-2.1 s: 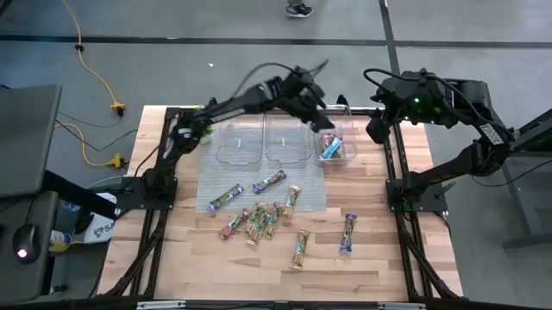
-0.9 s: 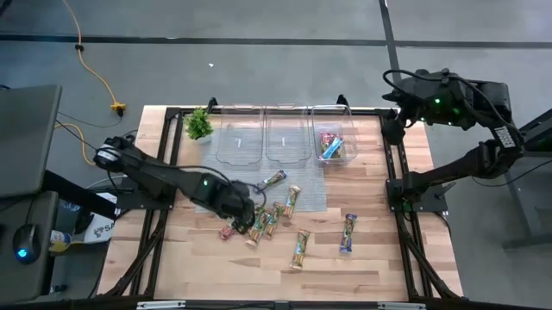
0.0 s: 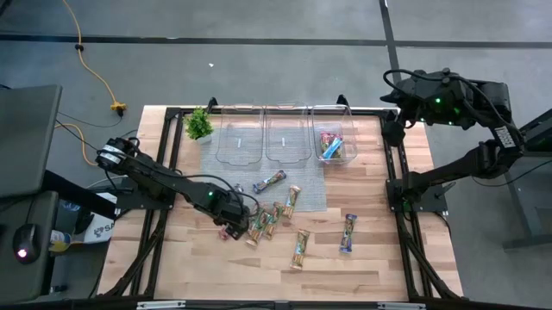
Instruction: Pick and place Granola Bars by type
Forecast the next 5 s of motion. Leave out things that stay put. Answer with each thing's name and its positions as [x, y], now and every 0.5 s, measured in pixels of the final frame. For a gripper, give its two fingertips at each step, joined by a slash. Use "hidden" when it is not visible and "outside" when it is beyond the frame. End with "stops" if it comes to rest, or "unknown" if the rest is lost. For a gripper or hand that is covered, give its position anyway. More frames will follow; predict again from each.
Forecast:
red granola bar: [234, 224] [234, 224] [234, 224] [234, 224] [233, 223] [237, 226] [271, 203] [309, 133] [329, 126] [335, 134] [336, 140]
robot's left gripper: [226, 220]/[236, 229] [228, 223]/[236, 233] [229, 224]/[237, 233] [228, 223]/[236, 232] [229, 224]/[234, 229] [234, 226]/[238, 231] [261, 208]/[266, 213] [302, 128]/[306, 133] [329, 132]/[334, 135] [332, 132]/[337, 135] [336, 129]/[343, 134]

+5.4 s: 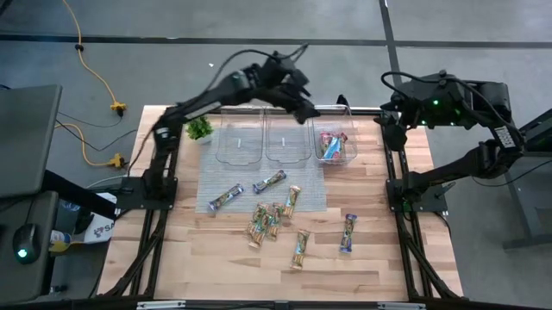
blue granola bar: [348, 233] [348, 233] [348, 233] [348, 233] [348, 233] [348, 233] [348, 233] [347, 233] [345, 231] [332, 222] [309, 170]
robot's left gripper: [313, 106]/[320, 113] [249, 115]/[259, 125] [217, 155]/[225, 159] [226, 191]/[232, 195] [204, 188]/[209, 194] [197, 186]/[200, 193] stops
robot's right gripper: [373, 120]/[379, 109] [376, 119]/[382, 108] [377, 119]/[383, 108] [361, 170]/[366, 162] [339, 217]/[348, 217] [344, 236]/[355, 235] [341, 236]/[352, 235] [338, 233]/[348, 233] [341, 231]/[347, 231] [331, 224]/[334, 224] [304, 166]/[306, 165]

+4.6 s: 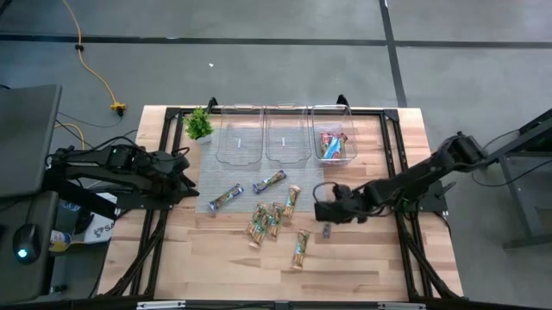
blue granola bar: [329, 220] [304, 158] [294, 122] [284, 134] [280, 145] hidden [280, 145] [280, 145] [280, 143] [278, 151] [277, 157]
robot's right gripper: [324, 218]/[326, 218] [302, 149]/[304, 149] [290, 119]/[293, 119] [281, 128]/[286, 125] [267, 133]/[272, 127] [265, 172]/[263, 162] [272, 191]/[269, 181] [272, 191]/[268, 182] [269, 188]/[265, 179] [267, 200]/[263, 190] [269, 200]/[264, 191]

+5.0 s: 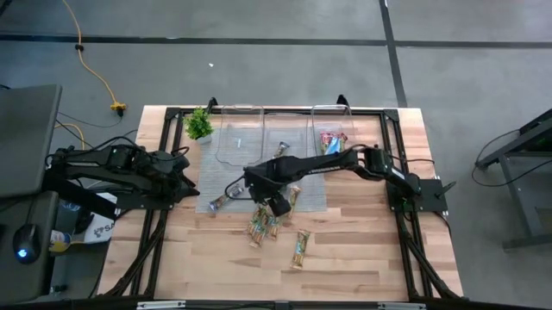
blue granola bar: [277, 157] [278, 149] [278, 149] [278, 149] [278, 148] [280, 146] [280, 145] stops
clear plastic container: [285, 143] [286, 136] [286, 136] [286, 136] [286, 136] [288, 135] [288, 133] stops
robot's right gripper: [269, 200]/[264, 191] [259, 189]/[255, 179] [258, 202]/[254, 191] [257, 194]/[259, 184] [261, 195]/[263, 186] [262, 193]/[265, 183] [261, 192]/[265, 183] [259, 193]/[262, 184] [262, 191]/[265, 180] [262, 191]/[266, 180] [262, 193]/[265, 186]

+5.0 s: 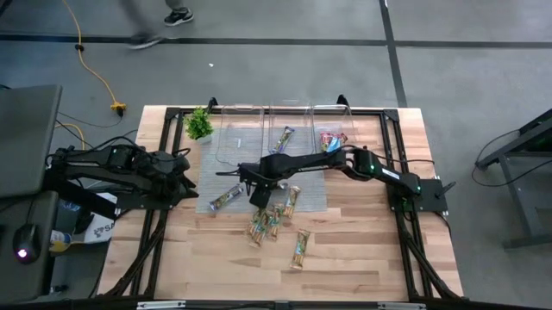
blue granola bar: [271, 183] [268, 186] [270, 163] [278, 136] [280, 137] stops
robot's left gripper: [195, 187]/[198, 195] [195, 189]/[198, 197] [195, 189]/[198, 197] [195, 189]/[198, 197] [195, 189]/[198, 197] [198, 186]/[201, 194] [203, 182]/[208, 191] [213, 188]/[220, 198] [222, 193]/[230, 205] stops
robot's right gripper: [262, 193]/[265, 186] [258, 199]/[260, 196] [257, 154]/[259, 152] [284, 118]/[286, 117] [284, 129]/[287, 126] [285, 123]/[290, 117] [315, 116]/[321, 109] [345, 129]/[351, 120] [360, 130]/[367, 119] stops

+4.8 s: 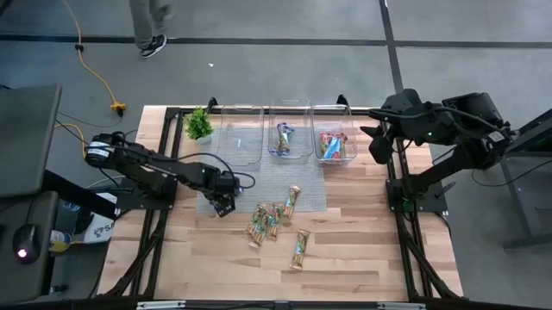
blue granola bar: [226, 198] [230, 201] [230, 202] [230, 202] [230, 202] [230, 202] [231, 201] [231, 201] [237, 200] [252, 186] [283, 132]
robot's left gripper: [220, 194]/[227, 205] [224, 199]/[228, 206] [247, 190]/[251, 197] [243, 171]/[247, 177] [224, 196]/[230, 203] [226, 195]/[234, 205] [227, 198]/[235, 208] [228, 199]/[234, 207] [231, 203]/[235, 207] [253, 195]/[255, 198] [283, 127]/[286, 128]

